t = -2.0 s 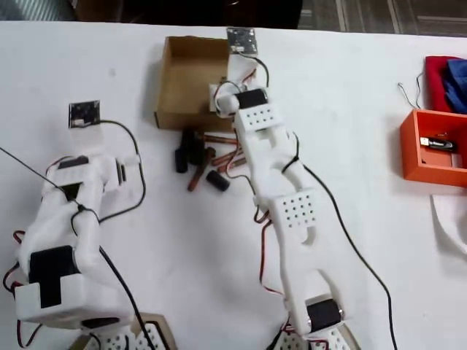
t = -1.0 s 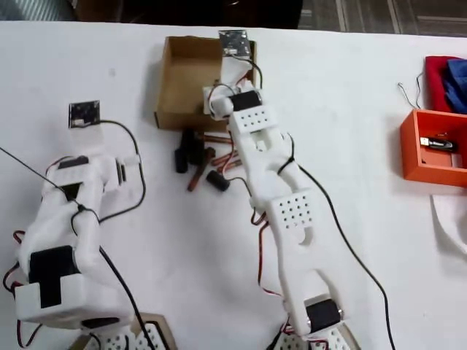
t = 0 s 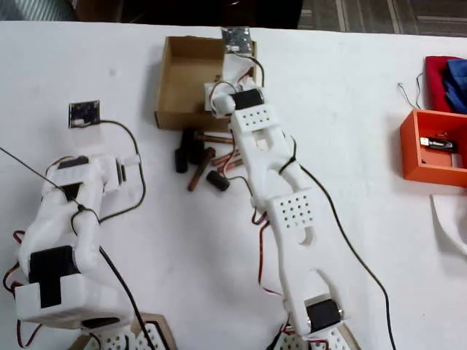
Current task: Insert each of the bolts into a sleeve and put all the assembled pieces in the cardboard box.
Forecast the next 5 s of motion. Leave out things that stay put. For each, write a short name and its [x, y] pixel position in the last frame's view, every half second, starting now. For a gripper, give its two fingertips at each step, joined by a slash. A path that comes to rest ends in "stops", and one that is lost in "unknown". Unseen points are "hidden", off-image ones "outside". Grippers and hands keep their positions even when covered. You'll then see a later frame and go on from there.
copper bolt: [225, 89] hidden hidden hidden [242, 100] [242, 100] [242, 100] [242, 100] [242, 100] hidden [242, 100]
left gripper: [104, 181]/[93, 182] [104, 181]/[93, 182] [104, 181]/[93, 182] [104, 181]/[93, 182] [104, 181]/[93, 182] [104, 181]/[93, 182] [104, 181]/[93, 182] [101, 181]/[91, 182] [85, 182]/[75, 184] [54, 187]/[44, 192] [45, 191]/[36, 196]
right gripper: [223, 101]/[236, 97] [223, 108]/[243, 104] [240, 102]/[259, 101] [257, 96]/[276, 97] [273, 93]/[290, 95] [277, 98]/[294, 99] [276, 99]/[294, 100] [270, 99]/[288, 100] [258, 98]/[276, 96] [216, 121]/[233, 116] [174, 157]/[190, 149]

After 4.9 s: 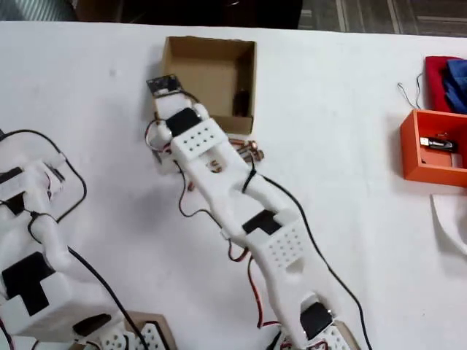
black sleeve: hidden [181, 160] hidden [177, 165] hidden hidden hidden [260, 214] [260, 214] [263, 213] [265, 213]
right gripper: [174, 158]/[190, 149] [171, 154]/[190, 146] [171, 162]/[190, 154] [171, 163]/[183, 159] [197, 172]/[210, 167] [224, 181]/[237, 175] [256, 209]/[269, 204] [254, 212]/[266, 208] [253, 213]/[266, 209] [256, 212]/[270, 207] [257, 212]/[271, 207]

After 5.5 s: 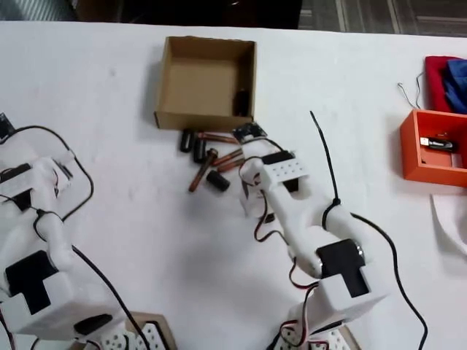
black sleeve: [266, 212] [289, 178] [342, 93] [399, 66] hidden hidden hidden hidden hidden hidden hidden
copper bolt: [203, 170] [203, 170] [203, 170] [203, 170] [203, 170] [203, 170] [206, 172] [187, 184] [152, 201] [135, 202] [136, 202]
left gripper: [53, 187]/[44, 192] [79, 182]/[69, 185] [146, 167]/[131, 165] [195, 164]/[178, 157] [207, 164]/[188, 156] [208, 169]/[191, 160] [211, 174]/[200, 167] [190, 186]/[183, 180] [152, 205]/[147, 198] [137, 205]/[131, 198] [138, 202]/[133, 196]
right gripper: [258, 212]/[271, 207] [282, 178]/[296, 176] [334, 96]/[350, 98] [391, 68]/[407, 73] [398, 67]/[414, 72] stops

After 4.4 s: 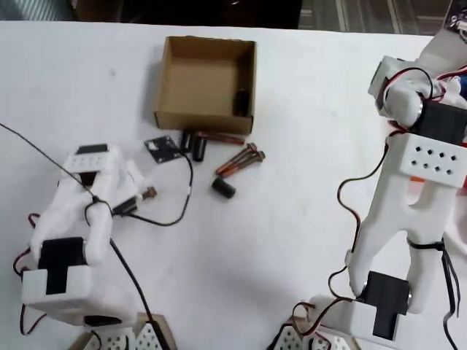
black sleeve: hidden hidden hidden hidden hidden hidden [284, 104] [274, 114] [252, 125] [245, 126] [244, 126]
copper bolt: [135, 202] [136, 202] hidden hidden hidden [131, 139] [122, 84] [160, 80] [177, 79] [200, 73] [223, 80]
left gripper: [136, 205]/[131, 198] [138, 204]/[132, 198] [140, 191]/[134, 185] [136, 166]/[129, 162] [132, 141]/[125, 140] [128, 117]/[120, 117] [123, 69]/[112, 71] [162, 67]/[147, 70] [174, 63]/[157, 68] [195, 55]/[178, 61] [219, 61]/[202, 65]
right gripper: [397, 69]/[413, 74] [397, 69]/[413, 74] [393, 69]/[409, 74] [379, 73]/[395, 77] [365, 77]/[381, 81] [352, 81]/[368, 85] [295, 98]/[313, 98] [264, 111]/[283, 109] [243, 121]/[261, 117] [236, 122]/[254, 117] [234, 122]/[252, 117]

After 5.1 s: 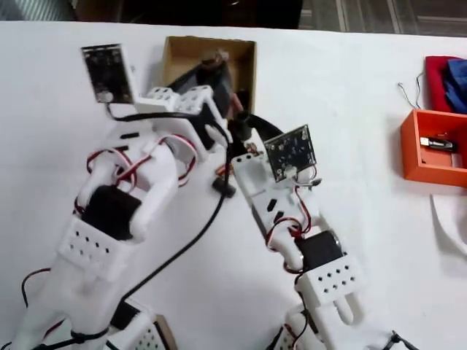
copper bolt: [227, 82] [231, 86] [238, 97] [244, 107] [246, 113] hidden hidden [252, 123] [245, 60] hidden hidden
left gripper: [224, 63]/[207, 66] [231, 67]/[212, 70] [242, 84]/[224, 84] [251, 101]/[233, 98] [264, 113]/[235, 107] [261, 109]/[227, 100] [194, 114]/[165, 111] [95, 135]/[71, 139] [98, 191]/[86, 193] [101, 194]/[91, 196] [101, 192]/[91, 193]
right gripper: [233, 122]/[252, 117] [236, 121]/[254, 114] [236, 121]/[255, 115] [237, 122]/[255, 115] [238, 122]/[256, 115] [237, 122]/[256, 115] [239, 124]/[257, 119] [242, 127]/[260, 125] [238, 67]/[253, 66] [231, 76]/[245, 75] [229, 86]/[242, 84]

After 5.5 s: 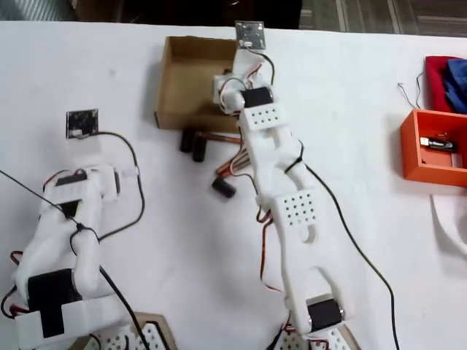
copper bolt: [231, 83] [229, 88] [228, 90] [227, 90] [226, 92] hidden hidden [228, 99] hidden hidden [228, 99]
right gripper: [227, 92]/[240, 90] [225, 97]/[238, 94] [223, 98]/[236, 96] [223, 99]/[236, 97] [222, 101]/[235, 98] [223, 97]/[241, 95] [240, 87]/[258, 86] [251, 89]/[269, 88] [223, 111]/[242, 109] [196, 146]/[214, 141] [192, 147]/[209, 142]

